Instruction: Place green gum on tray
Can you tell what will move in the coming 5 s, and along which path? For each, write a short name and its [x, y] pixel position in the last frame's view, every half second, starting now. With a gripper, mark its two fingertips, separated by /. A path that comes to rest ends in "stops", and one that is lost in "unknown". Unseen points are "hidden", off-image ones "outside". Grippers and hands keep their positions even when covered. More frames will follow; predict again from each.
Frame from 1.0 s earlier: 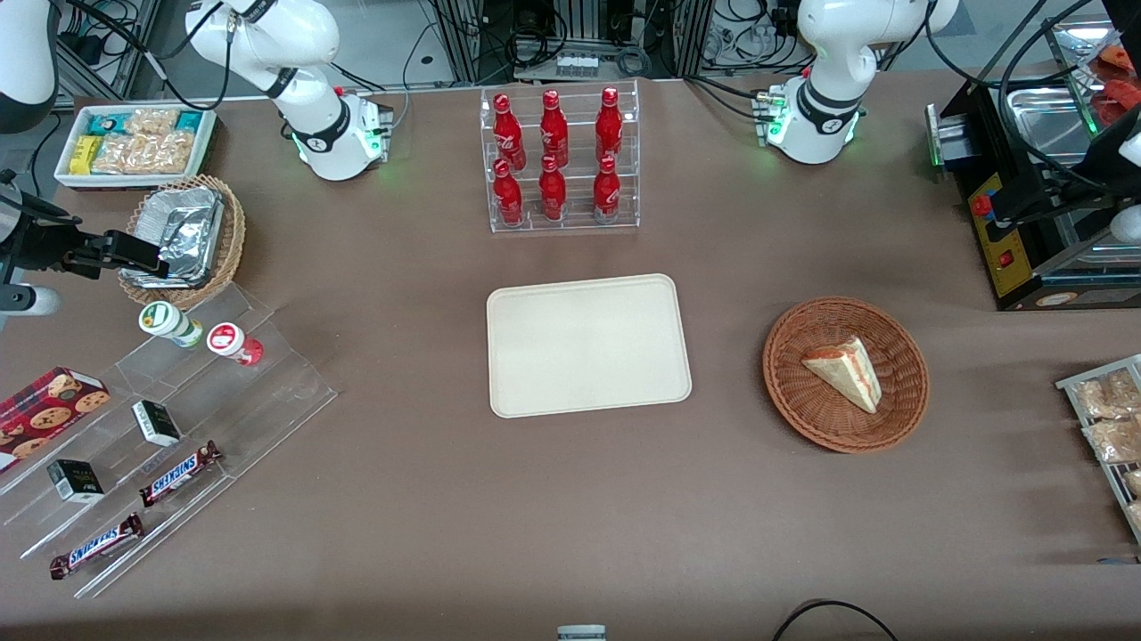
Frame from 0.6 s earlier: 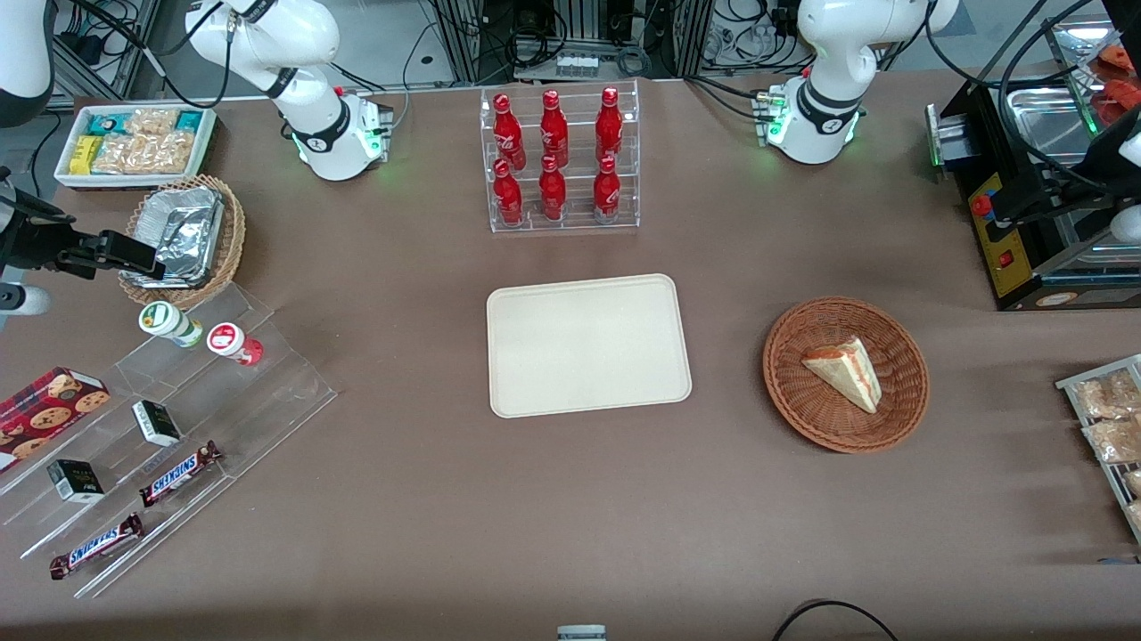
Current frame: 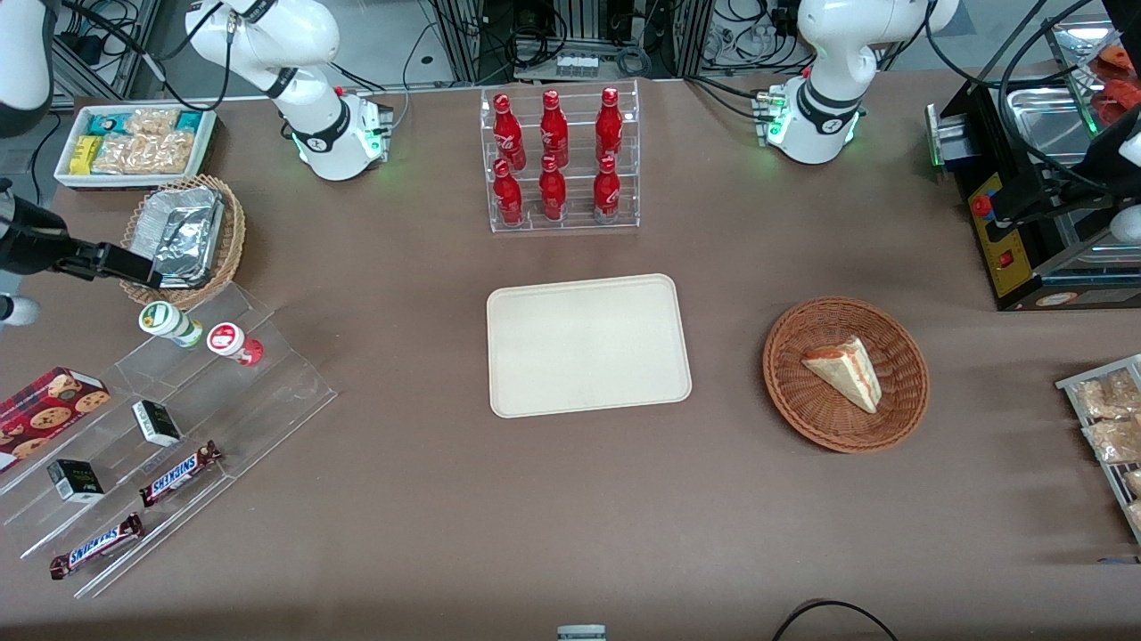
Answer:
white gum bottle with green lid: [169, 322] [169, 322] [169, 322] [169, 322] [169, 322] [169, 322] [169, 321] [149, 303] hidden hidden hidden
gripper: [97, 276]/[157, 284] [95, 309]/[154, 296] [121, 309]/[175, 283] [123, 322]/[174, 293] [132, 332]/[182, 304] [139, 331]/[183, 306] [150, 328]/[181, 310] [123, 310]/[155, 288] [223, 294]/[259, 278] [366, 292]/[403, 284] [489, 316]/[524, 313]

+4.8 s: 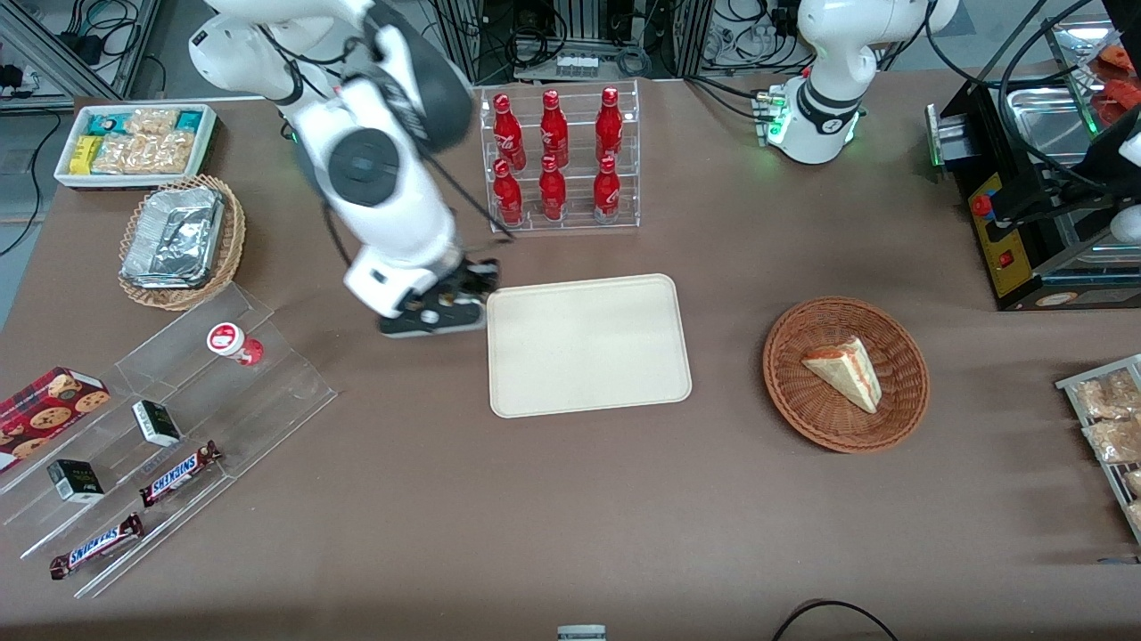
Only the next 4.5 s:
gripper: [449, 303]/[485, 299] [532, 323]/[565, 323] [560, 342]/[590, 341] [570, 336]/[599, 335] [567, 334]/[607, 334] [522, 339]/[575, 339] [387, 288]/[445, 284] [268, 264]/[327, 263] [178, 273]/[237, 274] [158, 280]/[222, 281]

